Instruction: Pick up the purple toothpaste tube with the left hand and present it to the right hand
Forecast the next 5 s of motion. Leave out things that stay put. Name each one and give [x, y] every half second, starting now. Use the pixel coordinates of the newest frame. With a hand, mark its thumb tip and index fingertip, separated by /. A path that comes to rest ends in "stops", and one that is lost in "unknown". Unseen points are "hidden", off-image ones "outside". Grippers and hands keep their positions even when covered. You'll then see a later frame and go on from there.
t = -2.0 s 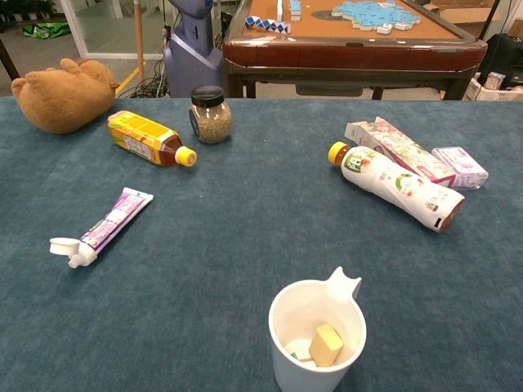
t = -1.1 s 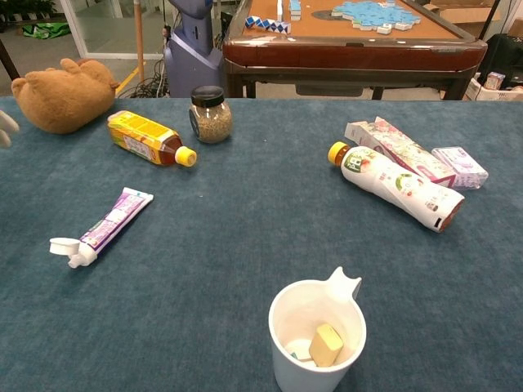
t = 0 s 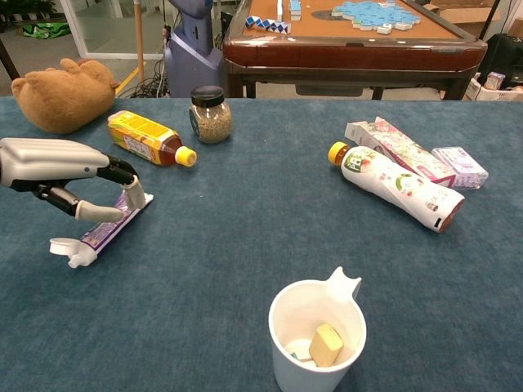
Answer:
purple toothpaste tube: [106, 229] [101, 229] [80, 225] [70, 223] [70, 223] [58, 229] [54, 231] stops
left robot hand: [123, 216]/[133, 209] [119, 221]/[125, 216] [75, 213]/[84, 202] [28, 208]/[48, 183] [69, 216]/[81, 200] [40, 228]/[51, 212] [23, 228]/[39, 210] [28, 236]/[52, 204] [34, 242]/[51, 213] [41, 240]/[52, 218] [46, 238]/[51, 222]

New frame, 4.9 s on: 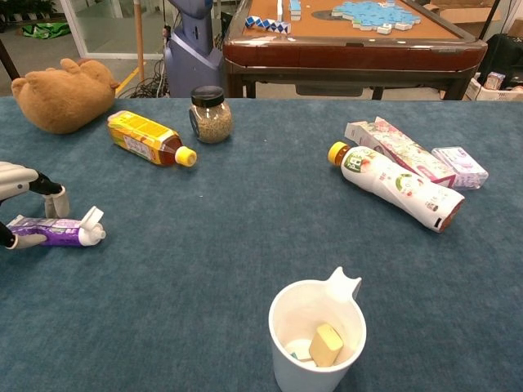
purple toothpaste tube: [54, 231] [53, 232] [54, 232] [59, 222] [105, 180] [158, 151] [196, 142] [207, 144] [208, 143] [205, 136] [198, 119]
left robot hand: [47, 238]/[51, 221] [43, 241]/[51, 223] [44, 242]/[52, 224] [53, 231]/[50, 215] [96, 191]/[93, 171] [148, 160]/[147, 139] [185, 152]/[185, 132] [197, 154]/[196, 132] [198, 150]/[196, 131] [191, 145]/[189, 127] [185, 130]/[183, 112]
right robot hand: outside outside outside outside outside [419, 78]/[392, 0] [355, 108]/[307, 28] [301, 154]/[261, 82] [303, 170]/[269, 106] [303, 176]/[275, 114] [295, 149]/[261, 69]

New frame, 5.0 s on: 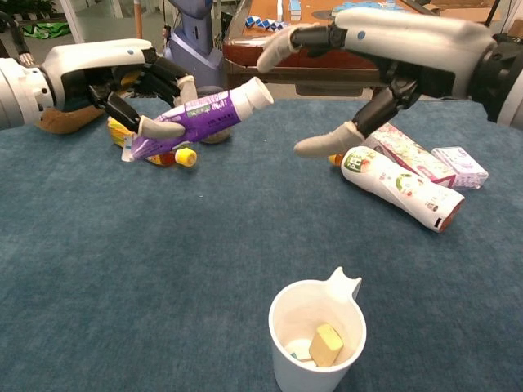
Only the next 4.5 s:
purple toothpaste tube: [198, 119] [209, 105] [227, 97] [236, 99] [235, 85] [228, 77] [226, 72] [215, 91] [193, 154] [171, 209]
left robot hand: [185, 130]/[183, 112] [195, 119]/[191, 100] [211, 113]/[208, 93] [221, 109]/[217, 88] [218, 92]/[214, 76] [215, 83]/[209, 68] [214, 78]/[208, 63] [204, 95]/[199, 78] [187, 156]/[183, 139] [163, 176]/[182, 164]
right robot hand: [295, 149]/[261, 69] [253, 8]/[237, 0] [208, 0]/[192, 0] [180, 0]/[172, 0] [200, 0]/[188, 0] [221, 0]/[205, 0] [225, 0]/[212, 0] [264, 0]/[252, 0] [342, 0]/[327, 0] [396, 0]/[376, 0]

